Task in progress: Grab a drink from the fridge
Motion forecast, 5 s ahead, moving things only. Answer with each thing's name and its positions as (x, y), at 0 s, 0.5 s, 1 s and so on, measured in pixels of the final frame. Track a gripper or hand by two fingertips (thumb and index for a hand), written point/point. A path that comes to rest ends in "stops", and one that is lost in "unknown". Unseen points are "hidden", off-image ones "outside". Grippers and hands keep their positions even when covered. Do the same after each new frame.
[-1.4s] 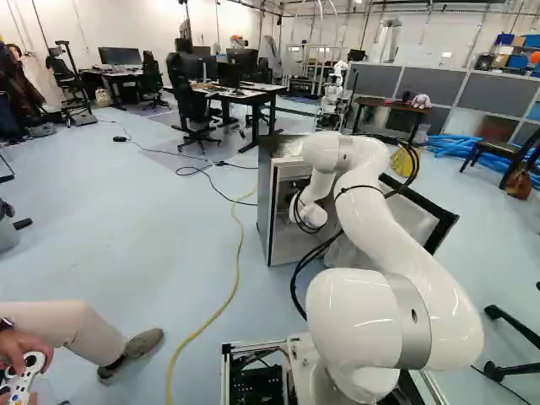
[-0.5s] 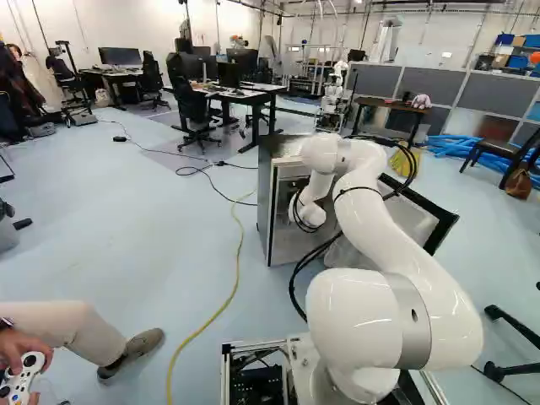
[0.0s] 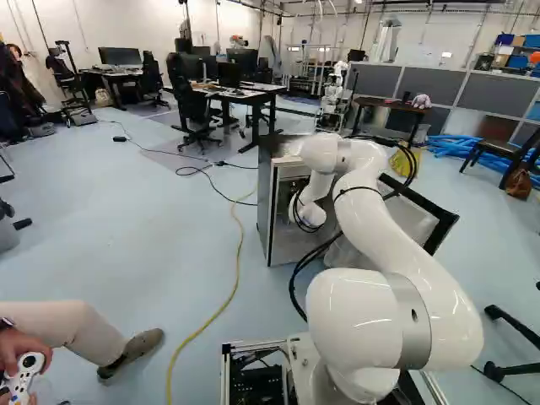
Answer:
robot's right gripper: (289, 194)/(297, 193) (290, 191)/(298, 190) (292, 192)/(300, 192) (293, 196)/(301, 196) (295, 201)/(303, 201) (298, 201)/(307, 201) (300, 199)/(310, 199) (302, 194)/(311, 194) (304, 189)/(313, 189) (306, 184)/(316, 185) (307, 178)/(318, 178)

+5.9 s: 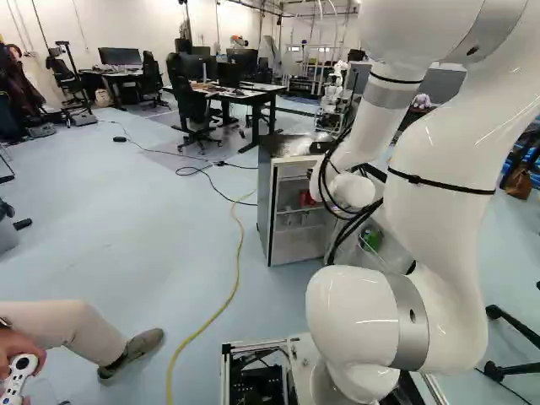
robot's right gripper: (310, 171)/(320, 171) (311, 170)/(322, 170) (312, 168)/(324, 168) (314, 162)/(325, 162) (315, 153)/(326, 152) (314, 143)/(326, 142) (312, 140)/(323, 140) (310, 138)/(321, 138) (309, 137)/(320, 136) stops

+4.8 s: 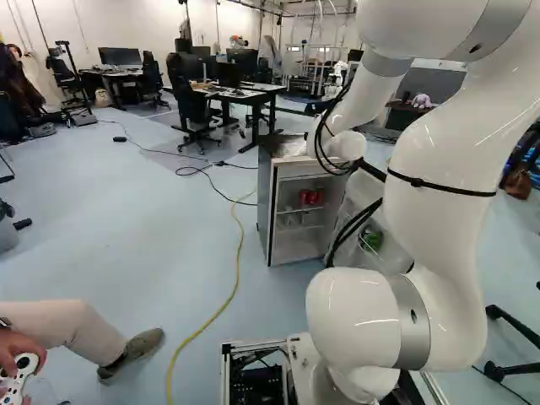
human hand on the right: (12, 375)/(37, 373) (12, 375)/(37, 373) (12, 375)/(37, 373) (12, 375)/(37, 373) (12, 375)/(36, 373) (12, 375)/(36, 373) (19, 369)/(36, 373) (20, 369)/(37, 373) (20, 368)/(37, 373) (17, 371)/(37, 373) (11, 373)/(37, 373)
robot's right gripper: (307, 135)/(317, 134) (306, 134)/(316, 133) (305, 135)/(315, 134) (304, 135)/(314, 134) (303, 136)/(313, 135) (303, 136)/(312, 135) (302, 135)/(311, 134) (302, 135)/(311, 135) (301, 136)/(311, 137) (300, 137)/(313, 137) (294, 137)/(321, 138)

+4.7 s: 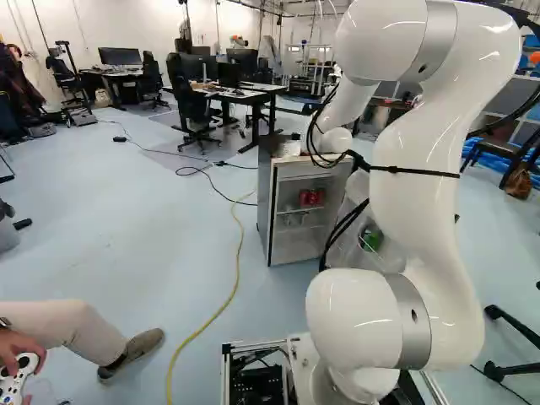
human hand on the right: (14, 373)/(37, 373) (8, 374)/(36, 373) (6, 376)/(36, 373) (4, 379)/(36, 373) (3, 384)/(36, 373) (2, 386)/(35, 373) (2, 386)/(35, 373) (2, 386)/(35, 373) (3, 384)/(36, 373) (3, 383)/(36, 373) (8, 381)/(36, 373)
robot's right gripper: (296, 136)/(317, 138) (294, 137)/(321, 139) (294, 141)/(323, 143) (298, 145)/(327, 147) (312, 142)/(343, 146) (328, 144)/(362, 149) (343, 146)/(379, 153) (359, 150)/(396, 158) (374, 154)/(413, 164) (387, 158)/(428, 171) (397, 167)/(438, 182)

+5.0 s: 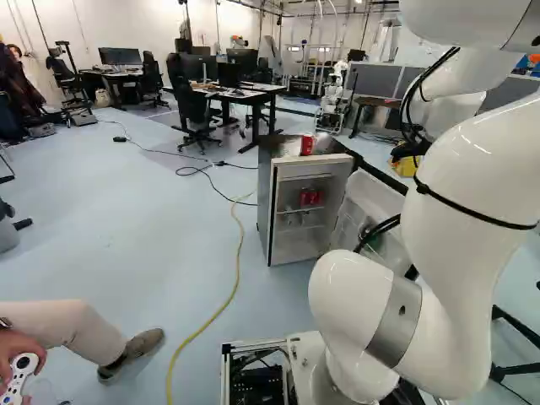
robot's right gripper: (397, 167)/(438, 182) (407, 167)/(449, 182) (413, 168)/(454, 183) (418, 170)/(459, 185) (419, 178)/(458, 193) (415, 189)/(453, 204) (413, 194)/(451, 209) (412, 195)/(450, 211) (409, 196)/(447, 212) (406, 198)/(444, 214) (402, 199)/(441, 216)

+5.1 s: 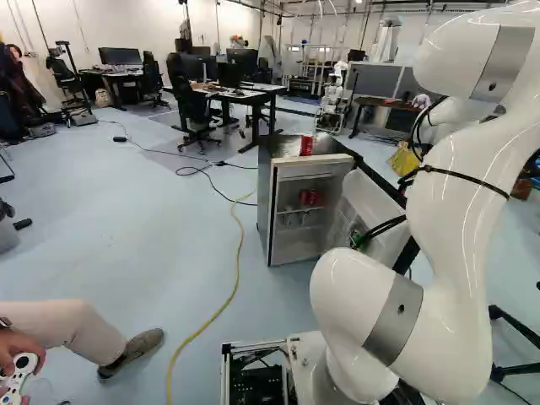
mini fridge door: (375, 238) (370, 239) (364, 240) (358, 240) (351, 240) (346, 239) (340, 239) (337, 238) (334, 237) (327, 235) (321, 234)
robot's right gripper: (401, 200)/(440, 216) (397, 201)/(436, 218) (389, 200)/(426, 220) (382, 201)/(418, 221) (376, 204)/(414, 224) (373, 209)/(412, 226) (369, 214)/(412, 226) (366, 216)/(409, 223) (360, 214)/(401, 215) (351, 207)/(389, 202) (342, 203)/(376, 196)

